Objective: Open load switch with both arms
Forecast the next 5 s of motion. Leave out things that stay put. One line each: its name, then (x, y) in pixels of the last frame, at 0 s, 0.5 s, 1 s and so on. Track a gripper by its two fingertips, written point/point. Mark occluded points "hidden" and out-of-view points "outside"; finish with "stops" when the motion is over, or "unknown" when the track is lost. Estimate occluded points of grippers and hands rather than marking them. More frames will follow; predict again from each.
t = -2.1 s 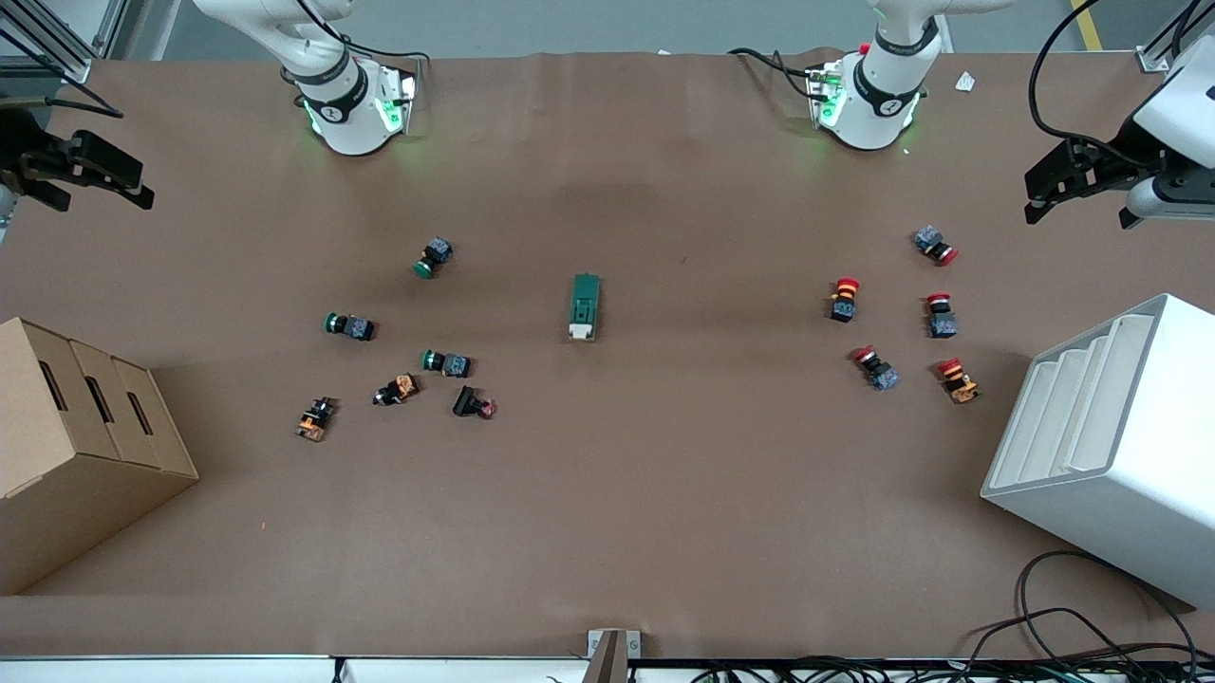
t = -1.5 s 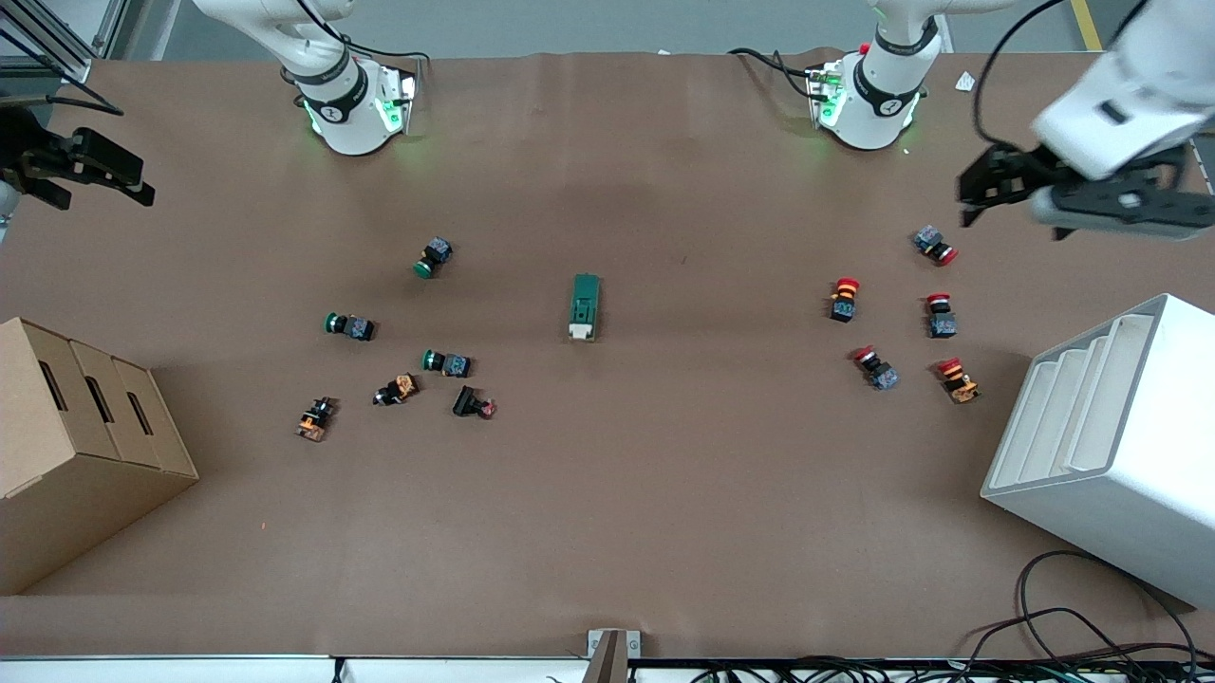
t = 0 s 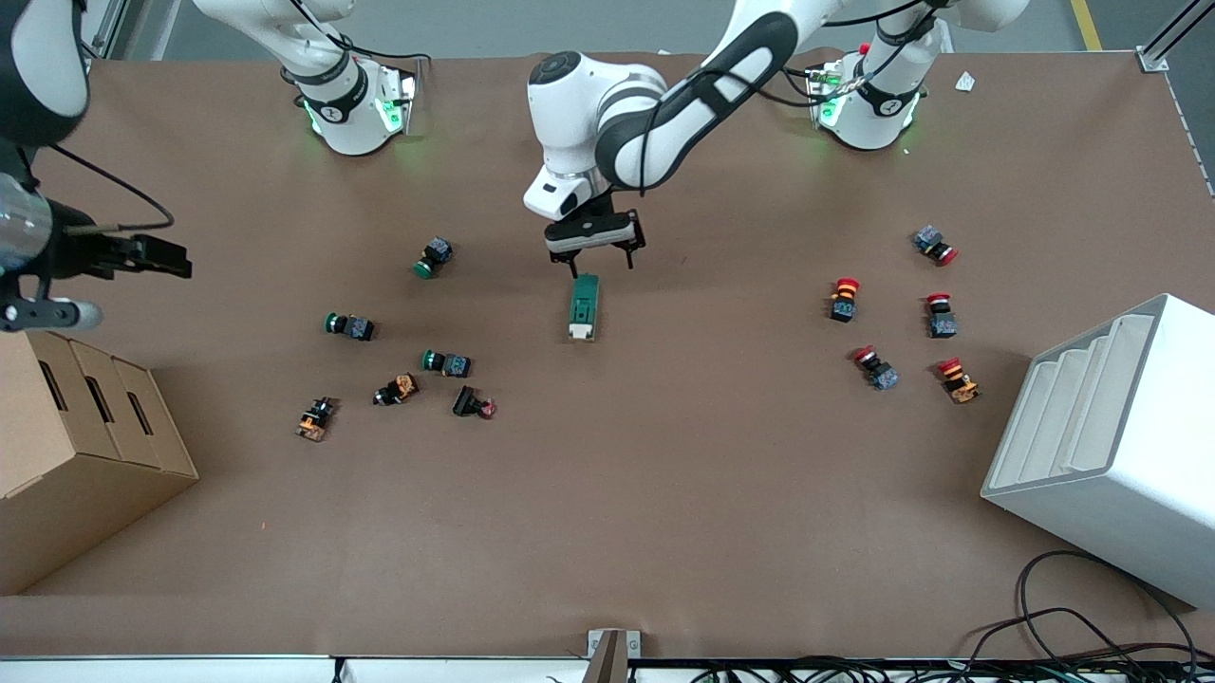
robot's left gripper: (577, 275)/(628, 266) (561, 267)/(609, 262) (570, 277)/(616, 277) (564, 283)/(610, 286) stops
robot's right gripper: (110, 268)/(184, 267) (218, 255)/(281, 281) (369, 272)/(409, 318) (477, 306)/(501, 357) (544, 316)/(560, 363) (568, 289)/(584, 335) (555, 269)/(571, 315) (552, 254)/(568, 300) (556, 245)/(573, 291) stops

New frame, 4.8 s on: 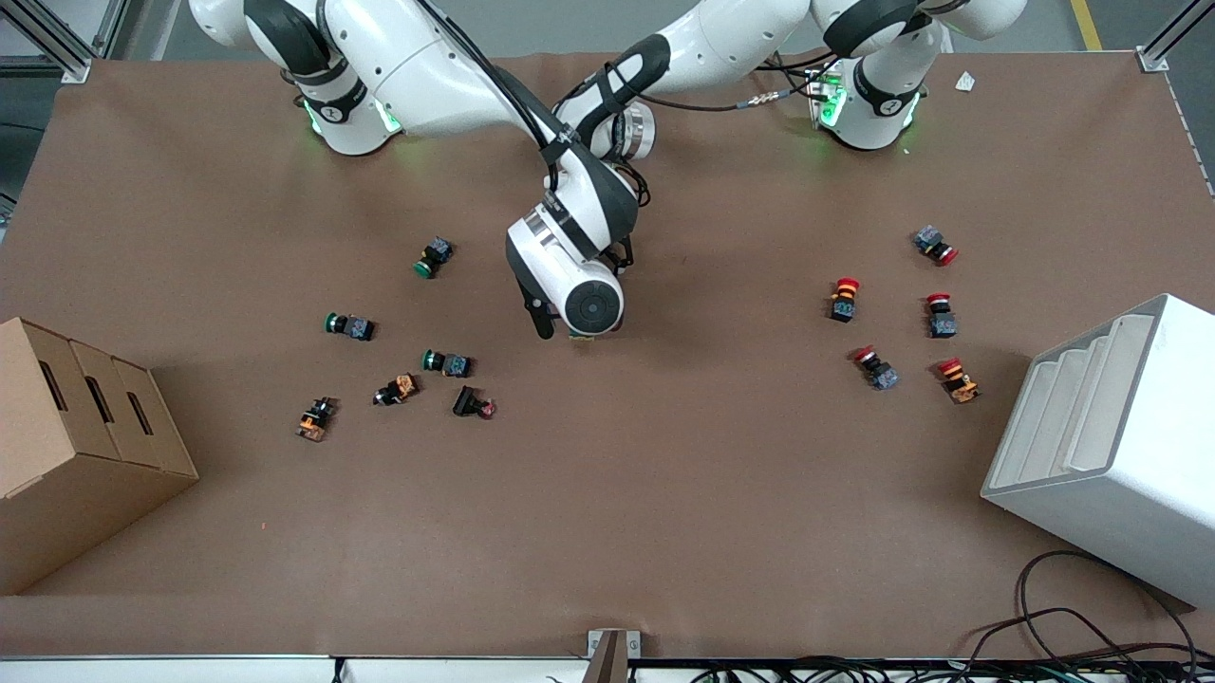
robot's left gripper: (567, 287)/(613, 289) (567, 287)/(613, 289) (567, 289)/(613, 289) (548, 281)/(596, 273) (547, 295)/(600, 280) (620, 333)/(678, 310) (720, 340)/(786, 315) (859, 322)/(936, 297) (935, 291)/(1018, 272) (997, 248)/(1081, 242) (1016, 213)/(1098, 217)
robot's right gripper: (566, 243)/(583, 287) (523, 272)/(552, 315) (387, 323)/(441, 350) (204, 351)/(272, 354) (101, 343)/(174, 341) (93, 327)/(168, 325) (85, 312)/(162, 310) (66, 274)/(146, 272) (56, 228)/(137, 226) (54, 208)/(136, 206) (51, 204)/(133, 202)

